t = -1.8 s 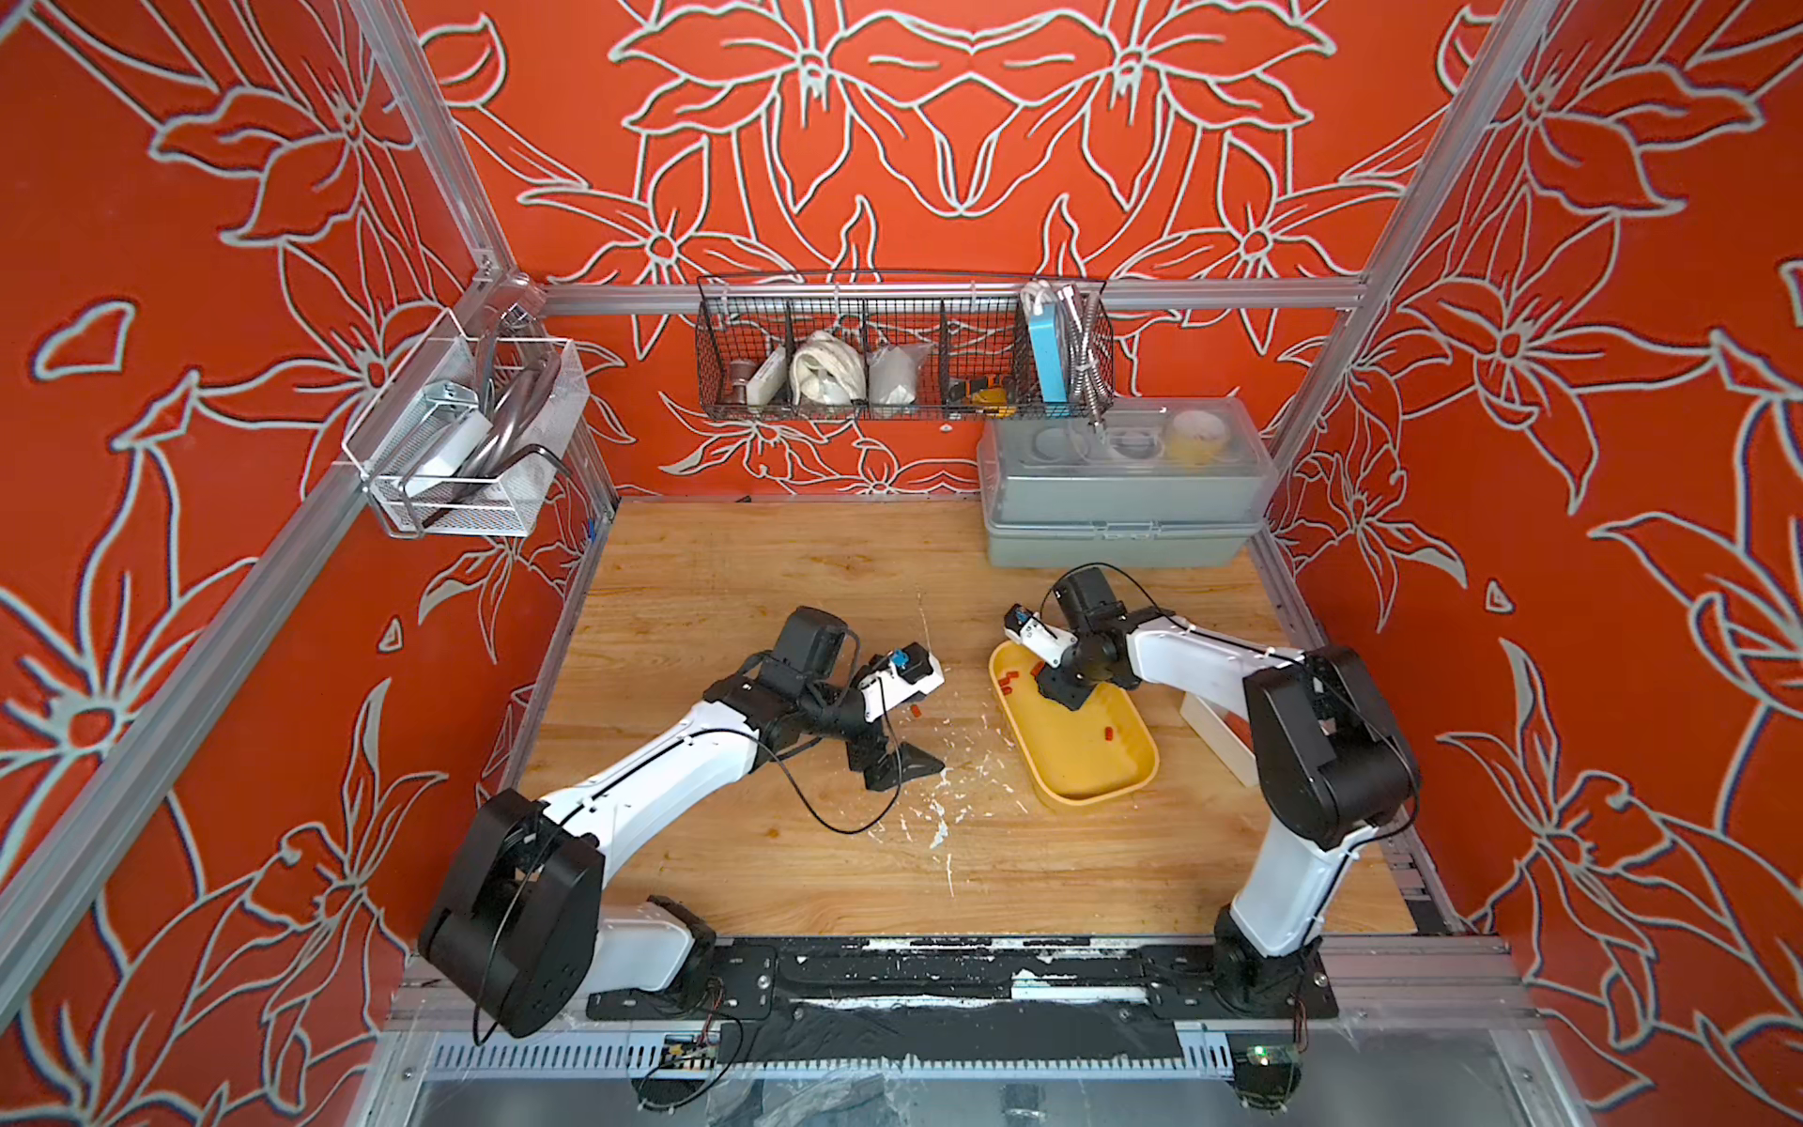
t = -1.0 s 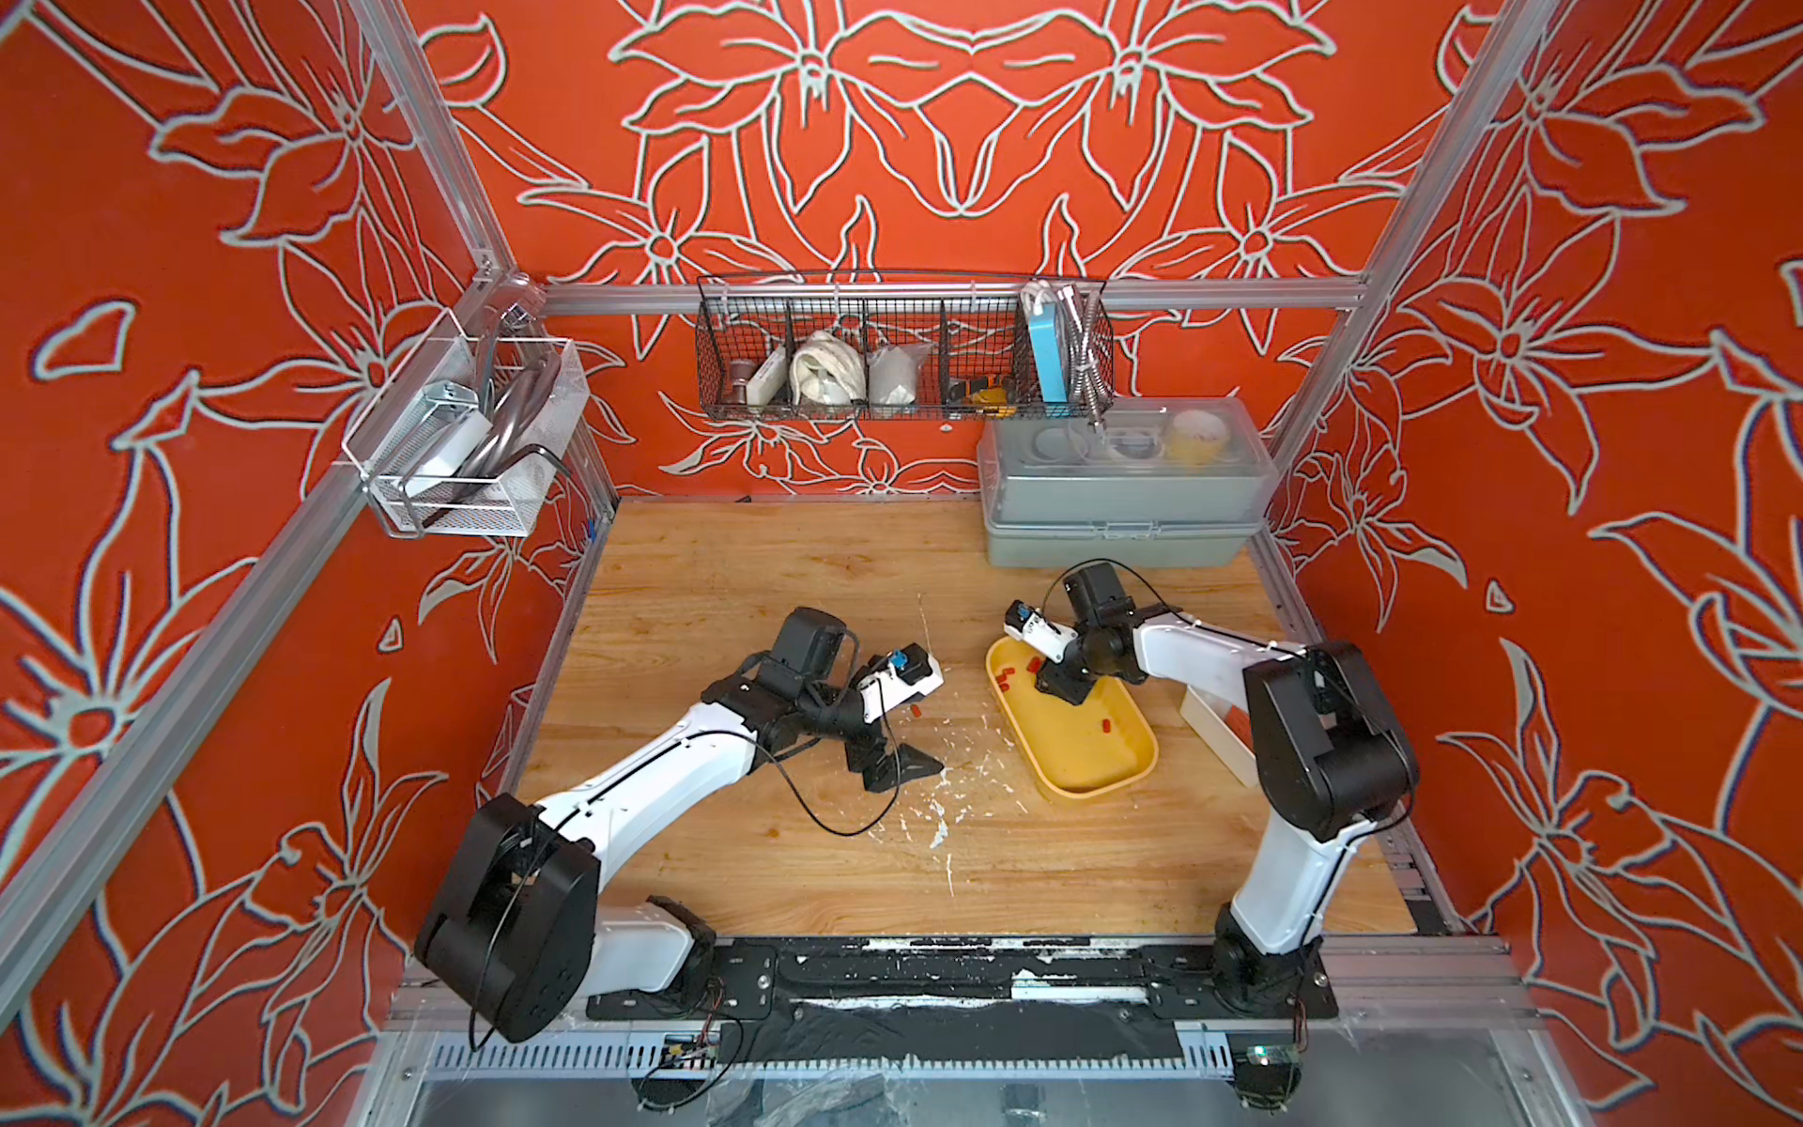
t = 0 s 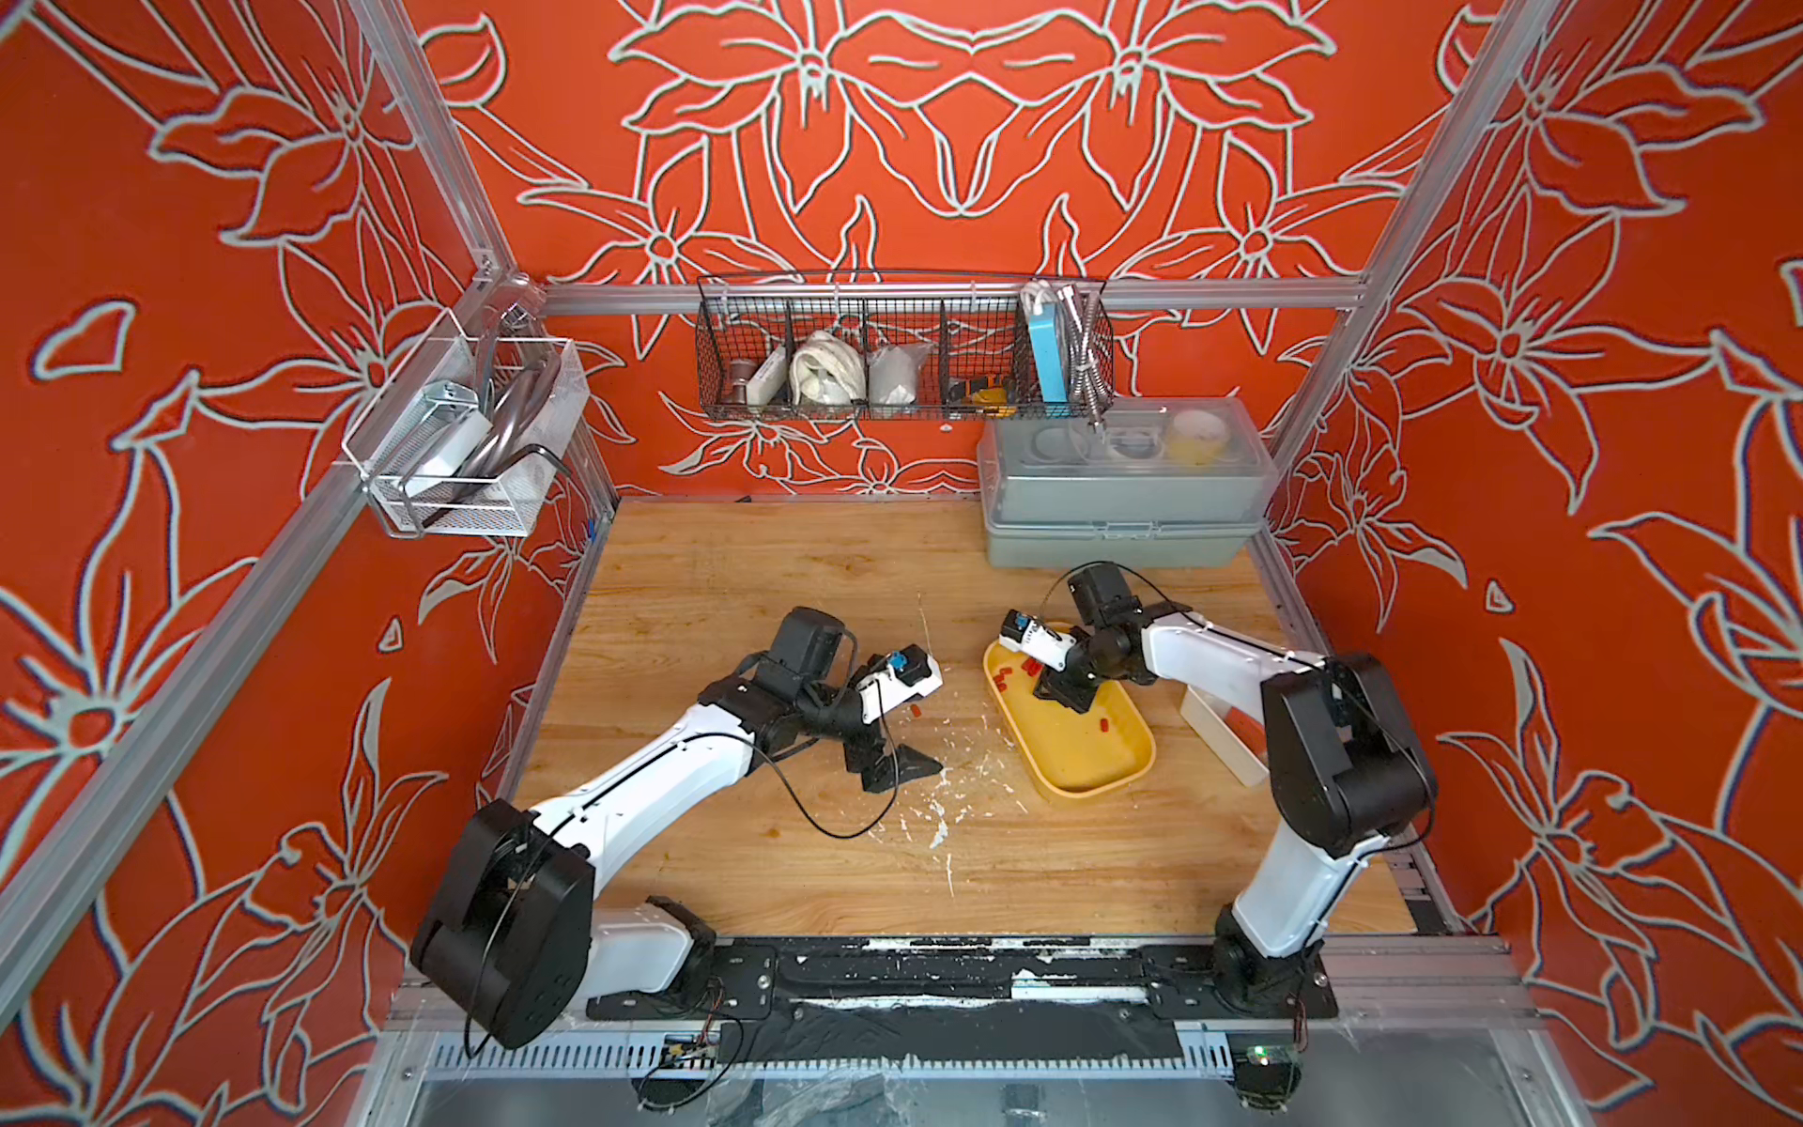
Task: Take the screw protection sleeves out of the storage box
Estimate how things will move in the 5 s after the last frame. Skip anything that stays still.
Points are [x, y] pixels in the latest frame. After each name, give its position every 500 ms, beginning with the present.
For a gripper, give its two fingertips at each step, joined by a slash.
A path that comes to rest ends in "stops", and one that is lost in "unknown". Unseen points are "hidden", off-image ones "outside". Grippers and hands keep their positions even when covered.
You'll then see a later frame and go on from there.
robot's left gripper: [923, 699]/[939, 768] [923, 699]/[938, 769] [922, 702]/[937, 772] [921, 702]/[937, 772] [921, 702]/[937, 772] [921, 702]/[936, 772] [921, 702]/[936, 772] [921, 702]/[936, 772] [921, 702]/[936, 772] [920, 701]/[936, 771] [890, 675]/[916, 740]

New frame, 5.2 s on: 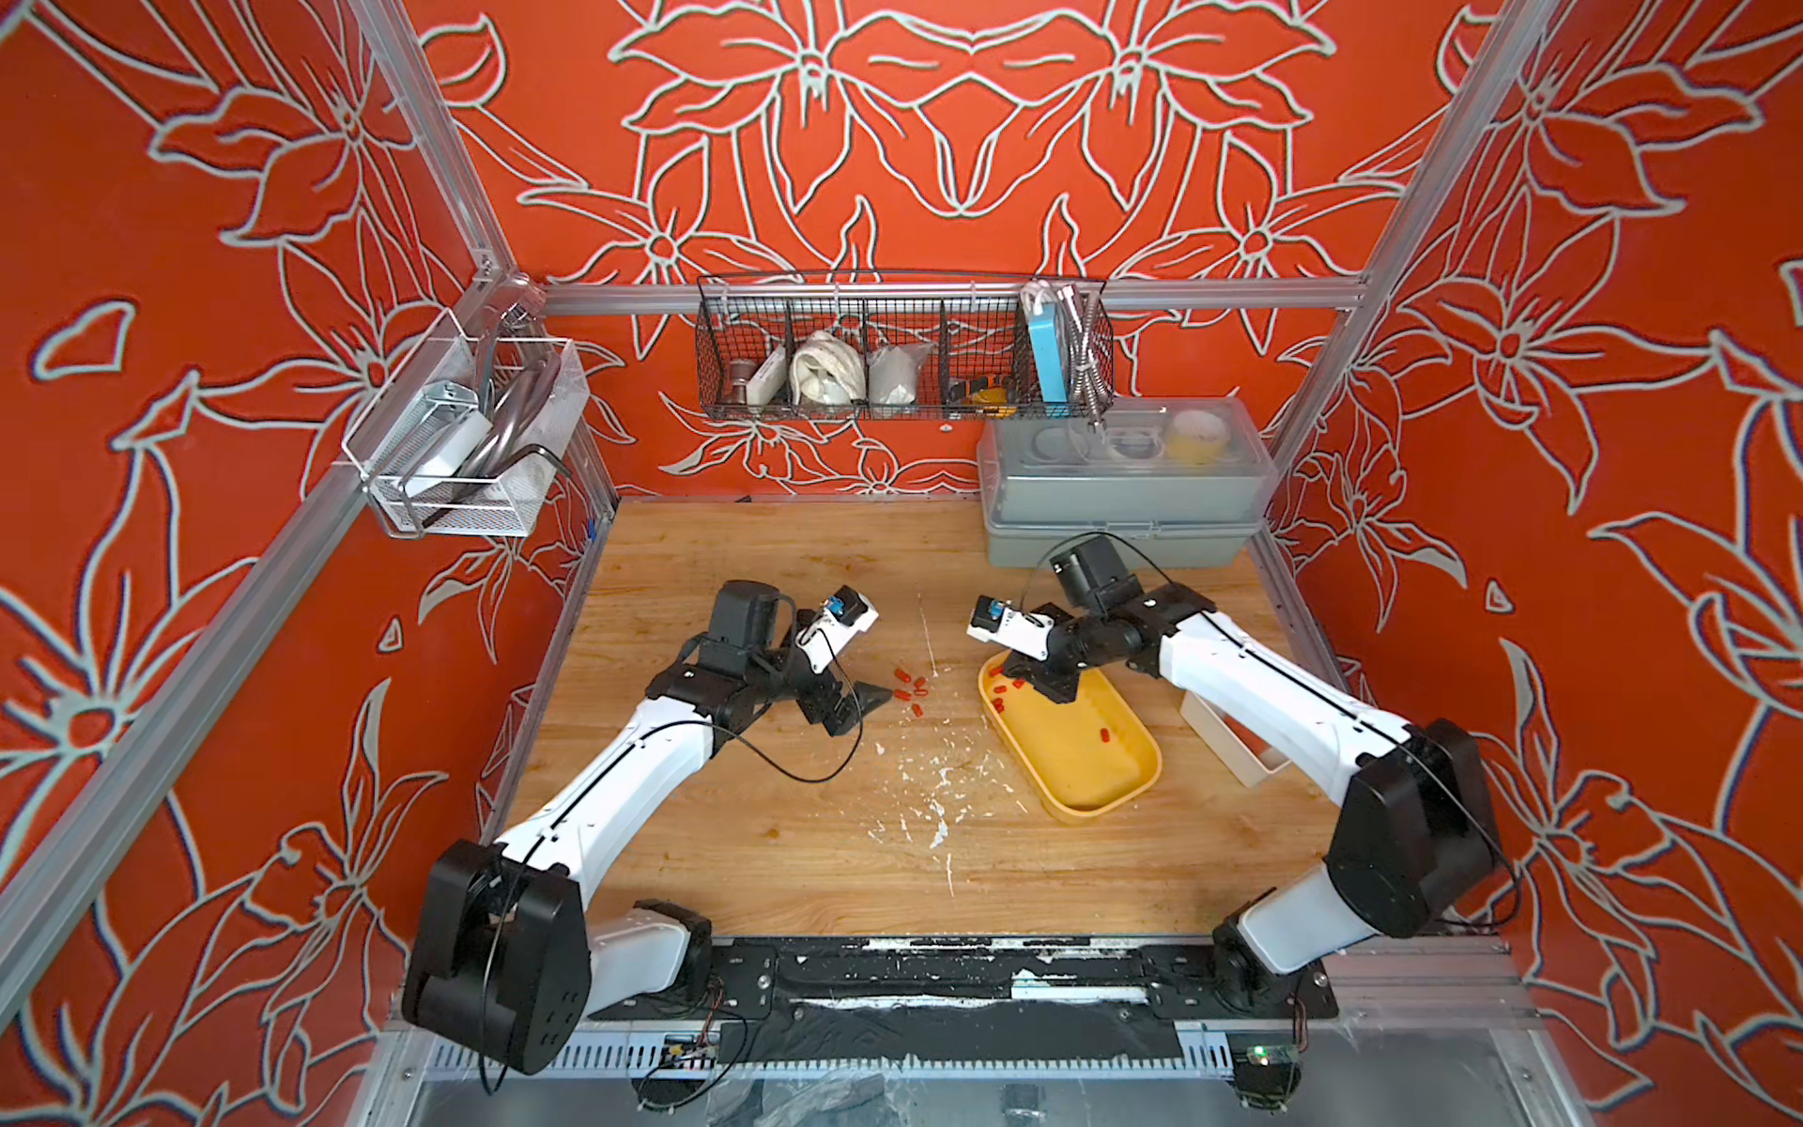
red screw sleeve: [1009, 673] [910, 707] [904, 699] [904, 696] [904, 696] [904, 696] [904, 696] hidden hidden hidden hidden
robot's left gripper: [851, 639]/[890, 695] [795, 601]/[851, 641] [803, 599]/[857, 643] [836, 615]/[879, 667] [883, 659]/[912, 715] [885, 666]/[912, 724] [917, 692]/[927, 758] [927, 724]/[934, 791] [924, 710]/[933, 781] stops
robot's right gripper: [1006, 671]/[1007, 668] [921, 709]/[922, 706] [911, 710]/[915, 698] [968, 687]/[975, 665] [1082, 797]/[1086, 777] [1017, 790]/[1020, 771] [1083, 822]/[1083, 762] [1088, 841]/[1084, 801] [1079, 825]/[1077, 819] [1074, 819]/[1073, 813] [1066, 806]/[1065, 801]

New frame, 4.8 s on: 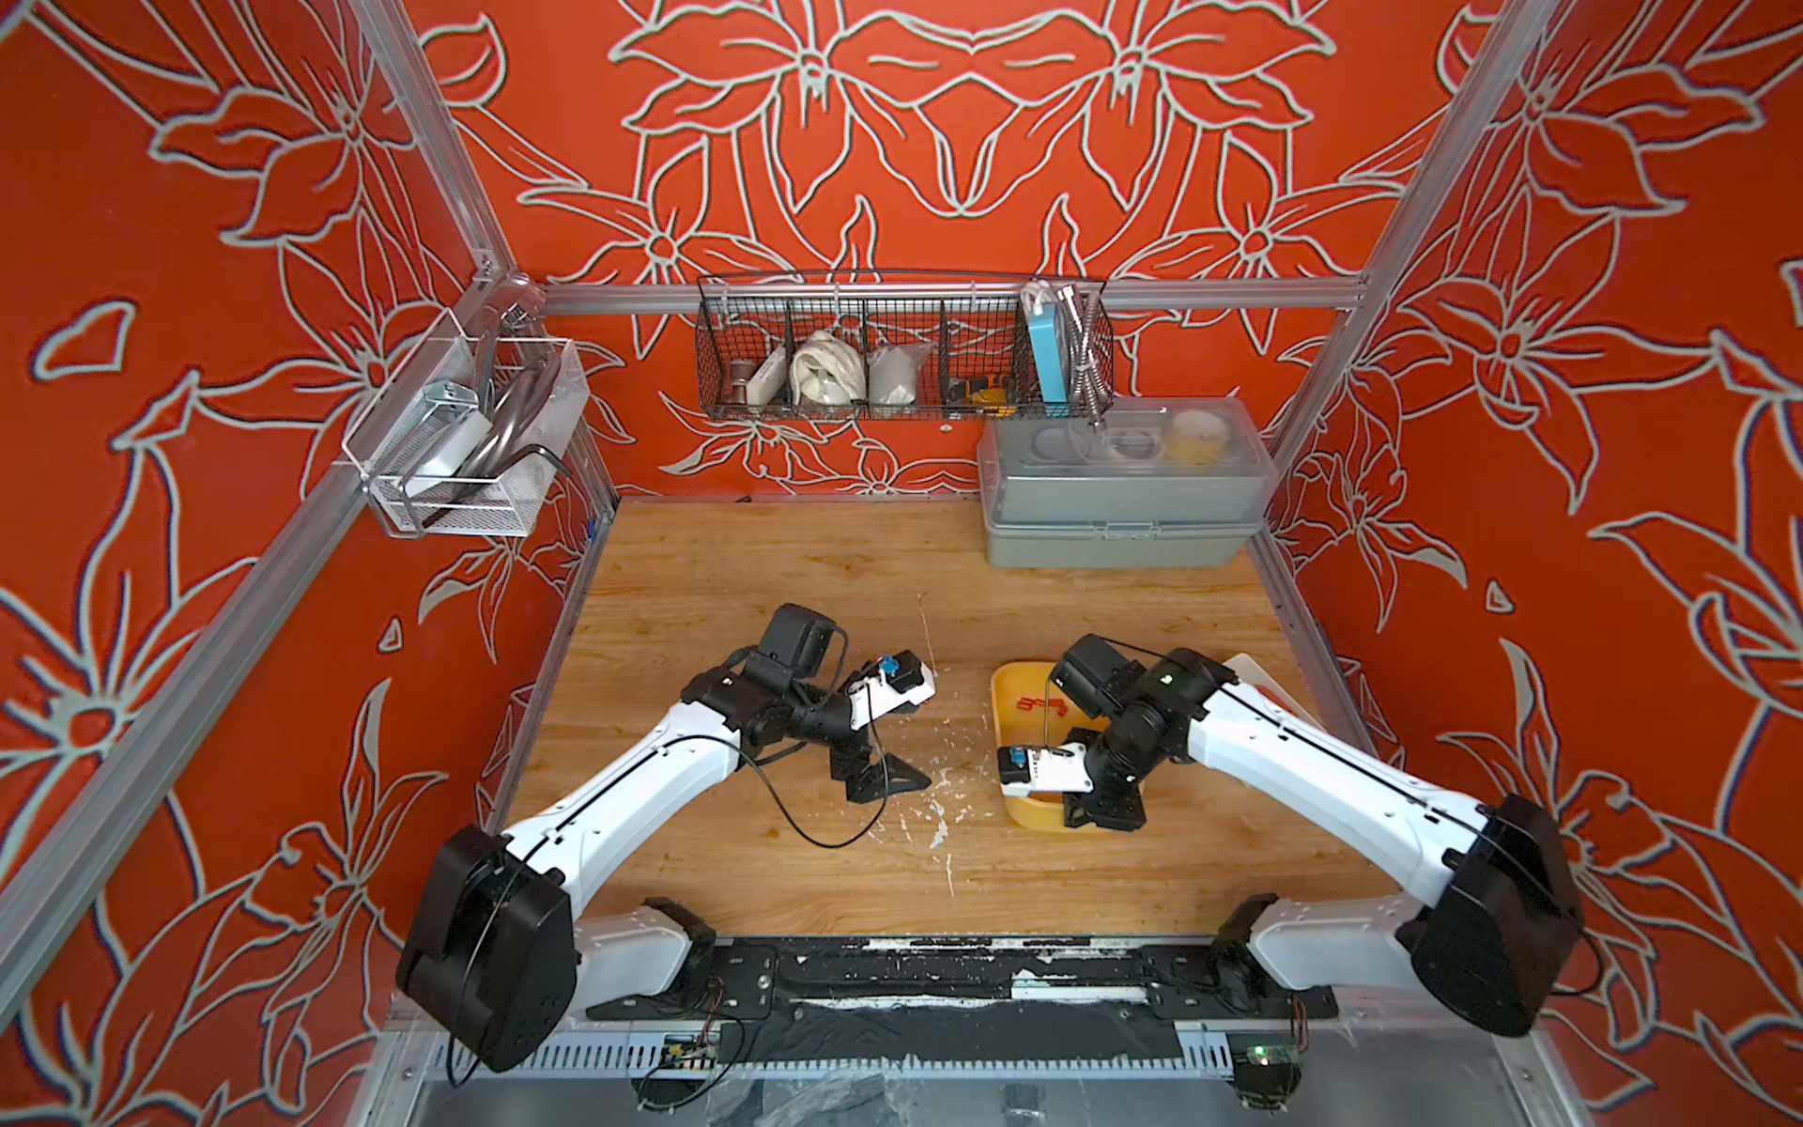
red screw sleeve: [1048, 704] [1027, 707] [1023, 691] [1015, 677] [1014, 679] hidden [1006, 679] stops
red screw sleeve: [1028, 704] [1010, 707] [1009, 691] [998, 680] [997, 679] hidden [995, 682] stops
robot's right gripper: [1072, 823]/[1071, 817] [1064, 807]/[1063, 801] [1068, 827]/[1067, 822] [1057, 832]/[1053, 812] [1058, 779]/[1058, 748] [1037, 715]/[1041, 697] [1038, 695]/[1042, 678] stops

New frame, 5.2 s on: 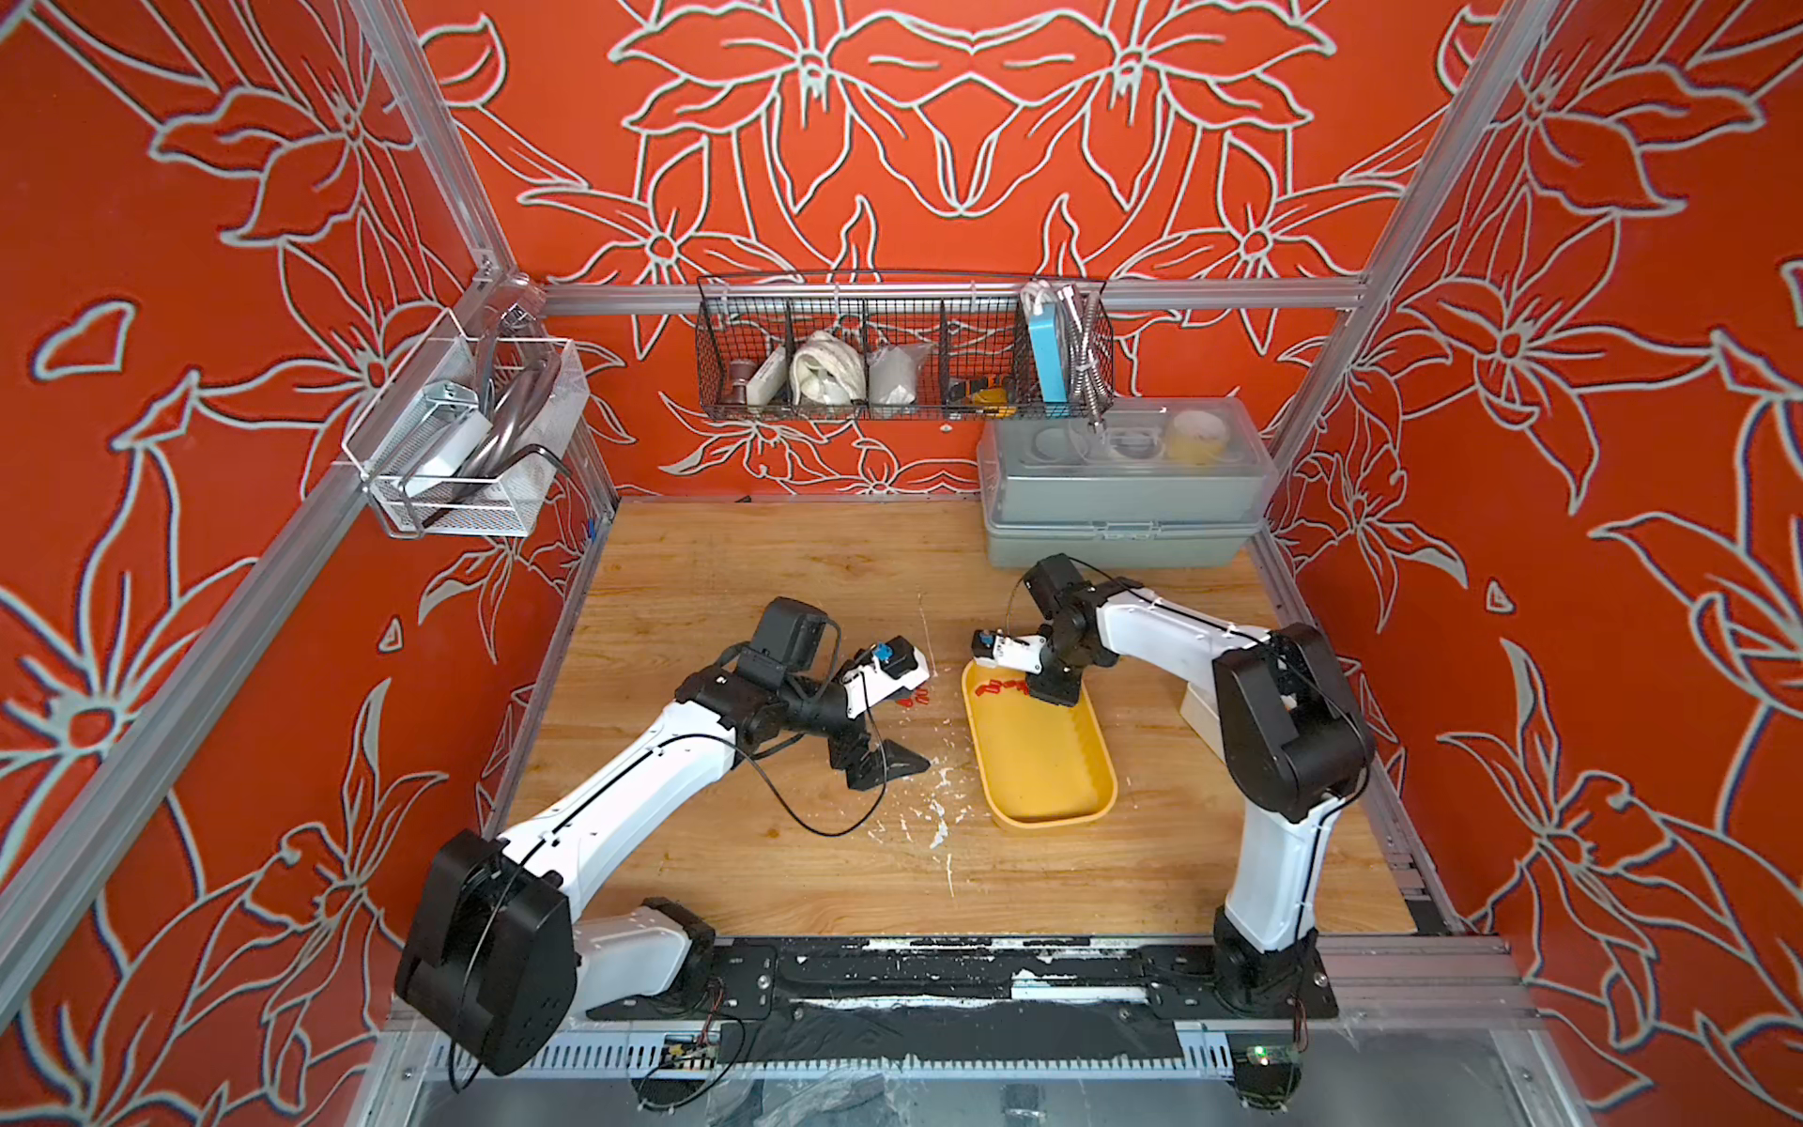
red screw sleeve: [1017, 685] [1015, 689] [1014, 688] [1014, 686] [1014, 685] [1016, 688] [1006, 690] [971, 681] [922, 704] [908, 713] [904, 713]
robot's left gripper: [910, 695]/[926, 764] [910, 696]/[925, 766] [910, 696]/[925, 766] [910, 696]/[925, 767] [910, 697]/[925, 767] [910, 697]/[925, 767] [910, 697]/[924, 768] [858, 642]/[892, 701] [781, 586]/[842, 626] [782, 585]/[843, 625] [799, 597]/[855, 639]
robot's right gripper: [1034, 693]/[1035, 686] [1026, 697]/[1026, 695] [1026, 691]/[1030, 675] [1029, 699]/[1031, 686] [1027, 695]/[1029, 684] [1030, 695]/[1030, 692] [1031, 704]/[1031, 701] [988, 675]/[989, 672] [926, 712]/[927, 710] [909, 718]/[910, 715] [915, 710]/[919, 691]

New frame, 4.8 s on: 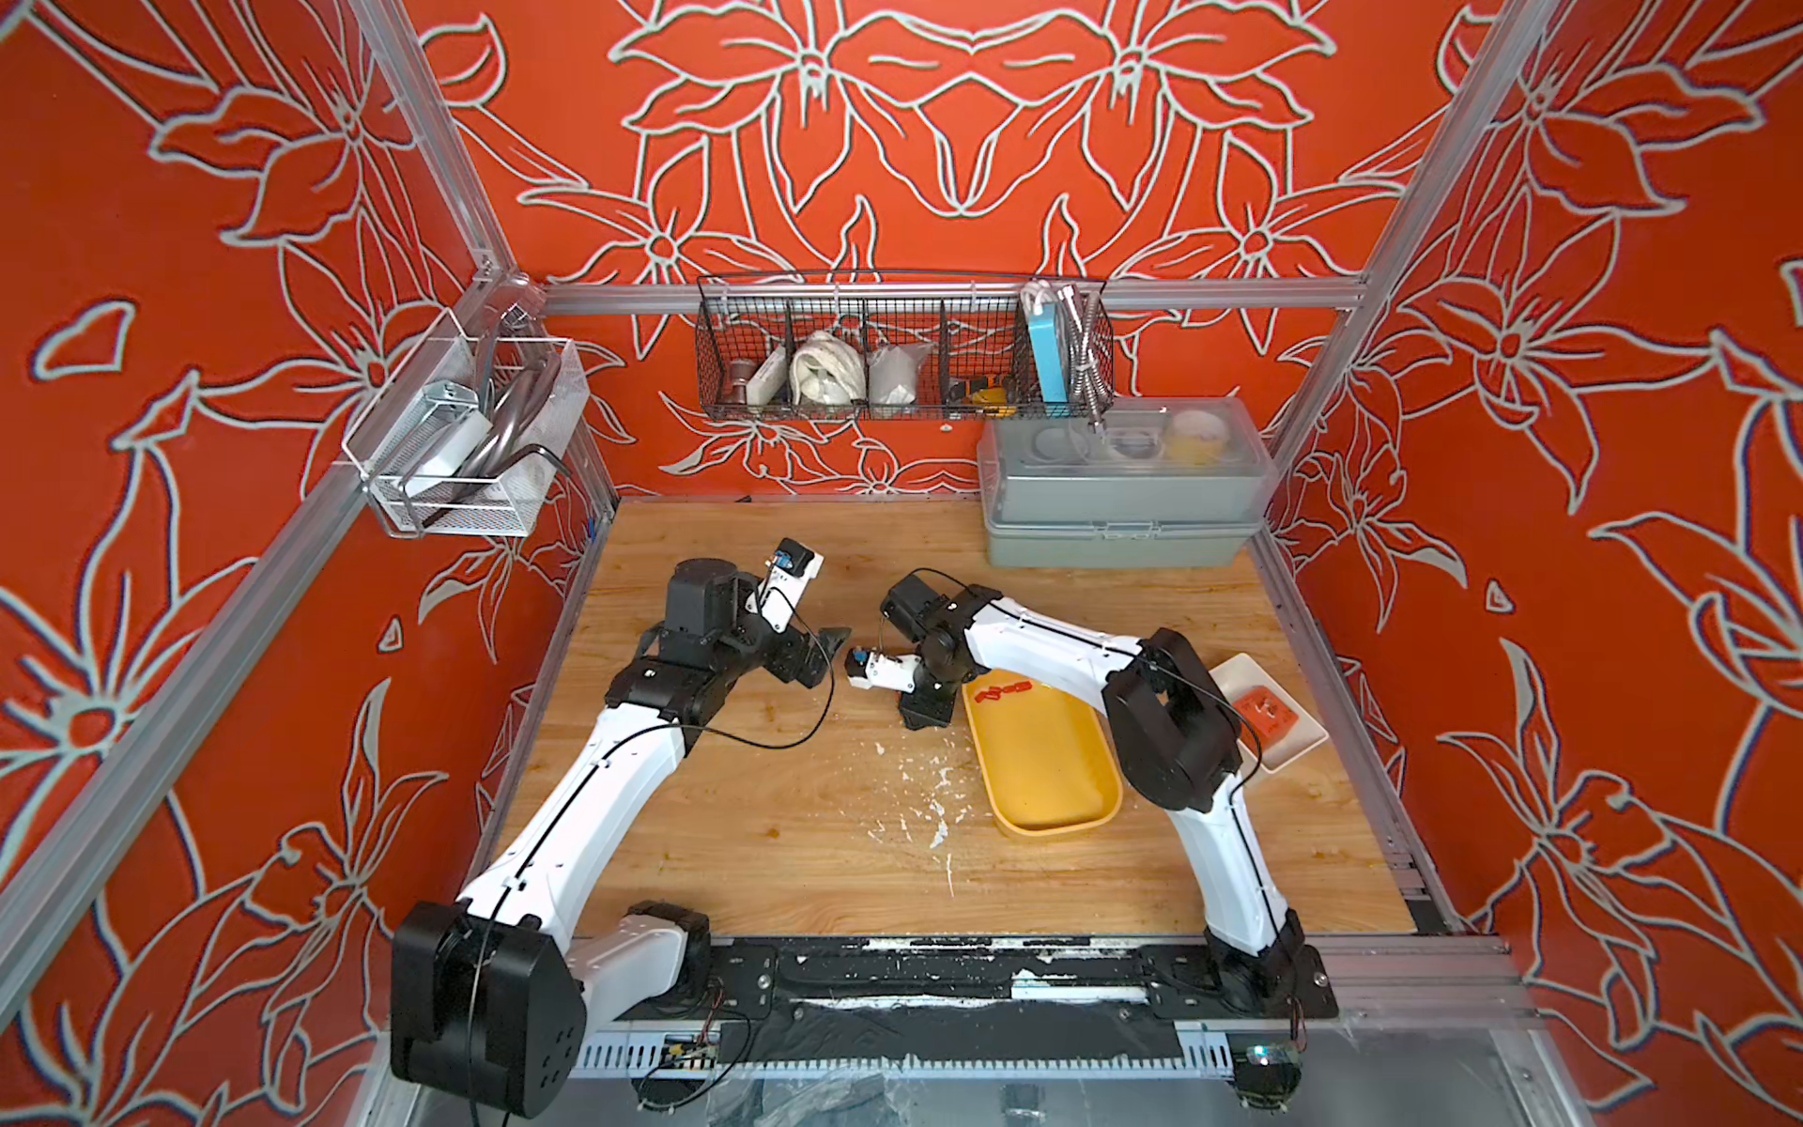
red screw sleeve: [1014, 687] hidden hidden hidden [1011, 690] [1011, 690] [1014, 693] [1014, 689] [975, 687] [928, 717] [923, 724]
robot's left gripper: [789, 591]/[848, 632] [830, 609]/[876, 656] [900, 662]/[922, 722] [901, 665]/[924, 724] [901, 664]/[924, 724] [901, 664]/[924, 724] [900, 667]/[923, 727] [895, 666]/[917, 729] [839, 617]/[881, 672] [790, 585]/[848, 628] [784, 580]/[844, 621]
robot's right gripper: [912, 723]/[915, 707] [973, 690]/[978, 669] [1020, 721]/[1024, 701] [1022, 699]/[1026, 678] [1021, 695]/[1024, 675] [1022, 694]/[1024, 683] [1030, 699]/[1030, 696] [1033, 697]/[1034, 694] [978, 681]/[978, 679] [927, 726]/[928, 723] [925, 733]/[926, 725]

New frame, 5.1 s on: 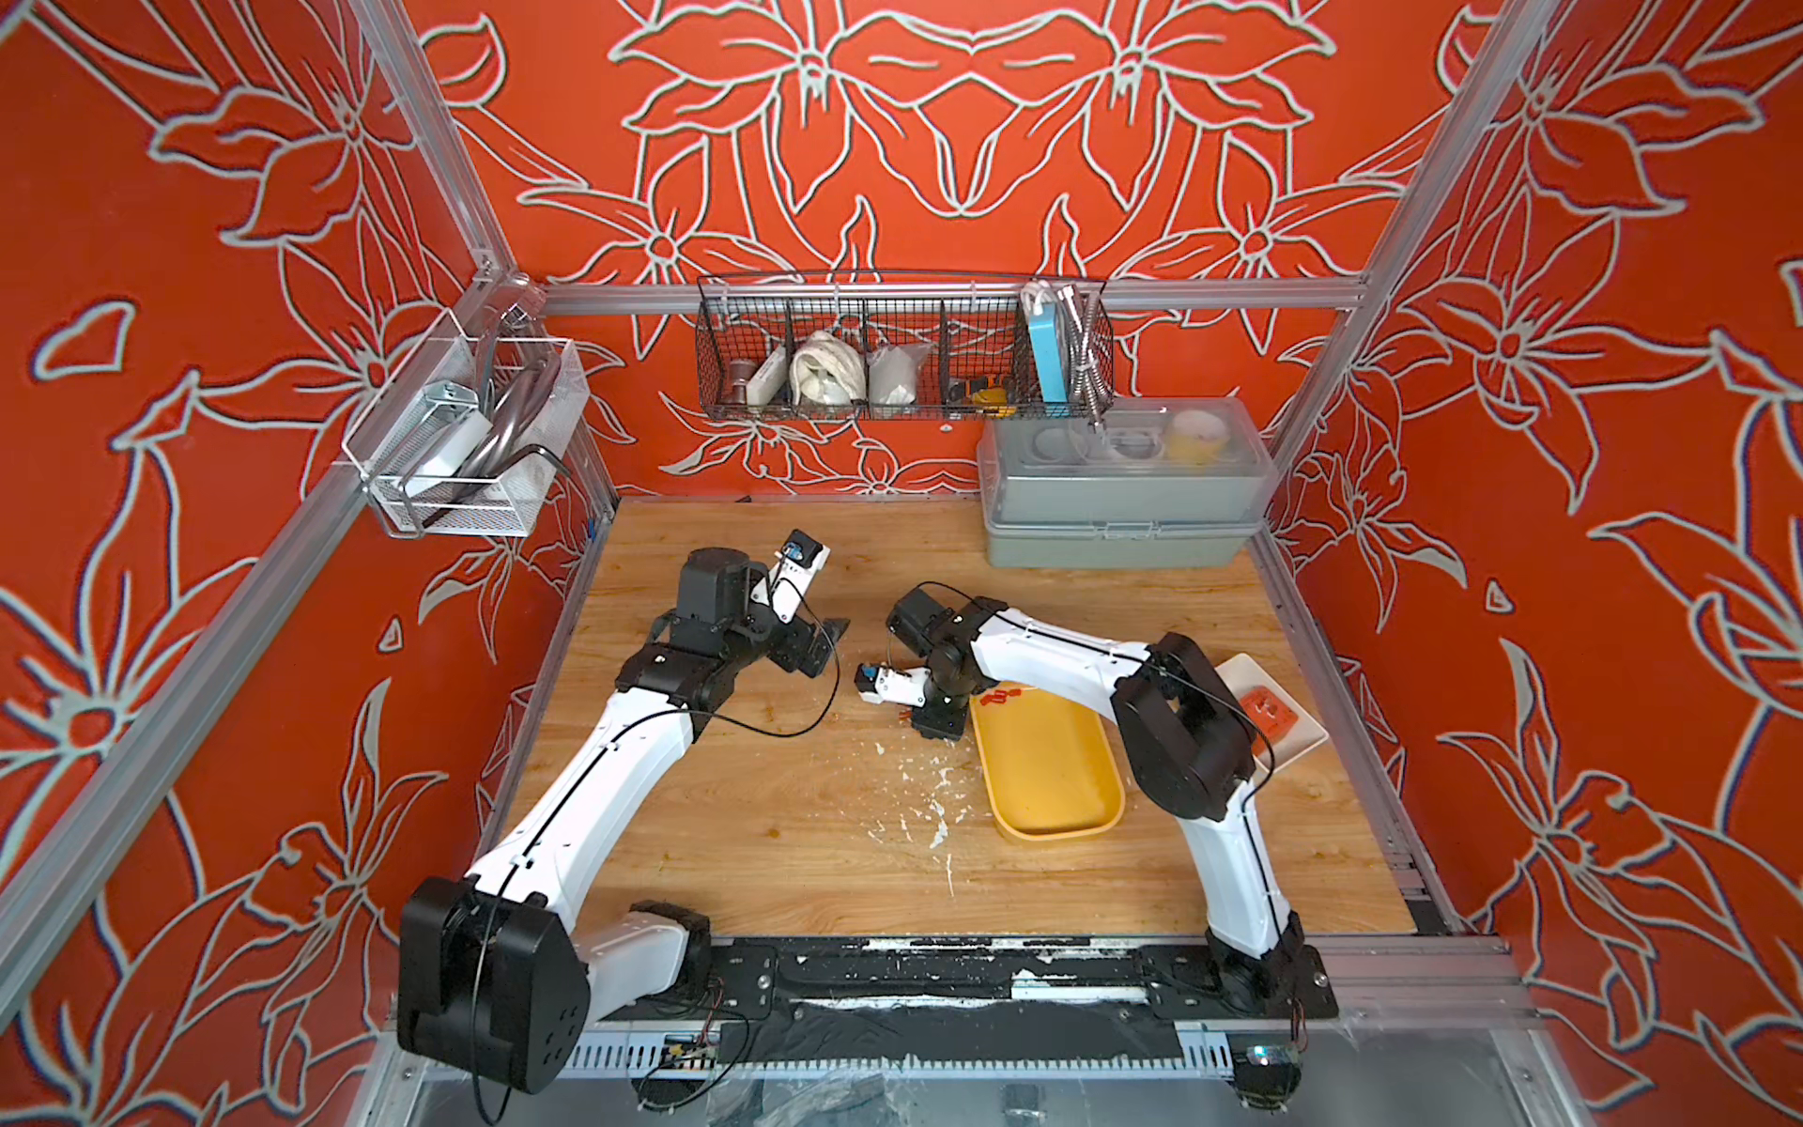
red screw sleeve: [1003, 693] [1003, 693] [1003, 693] [1004, 694] [1005, 695] [1006, 696] [1007, 694] [1012, 692] [1017, 689] [986, 700] [930, 723]
robot's left gripper: [786, 580]/[846, 622] [794, 582]/[852, 625] [840, 608]/[881, 661] [889, 666]/[903, 731] [915, 683]/[927, 749] [915, 681]/[929, 746] [914, 682]/[928, 747] [912, 683]/[926, 748] [907, 681]/[923, 746] [854, 630]/[882, 696] [806, 603]/[847, 659]
robot's right gripper: [926, 733]/[929, 722] [932, 701]/[936, 681] [1005, 698]/[1012, 676] [1030, 731]/[1038, 698] [1024, 717]/[1027, 691] [1018, 703]/[1020, 685] [1016, 690]/[1018, 681] [1023, 692]/[1023, 690] [1032, 697]/[1033, 694] [993, 695]/[993, 693] [928, 731]/[929, 728]

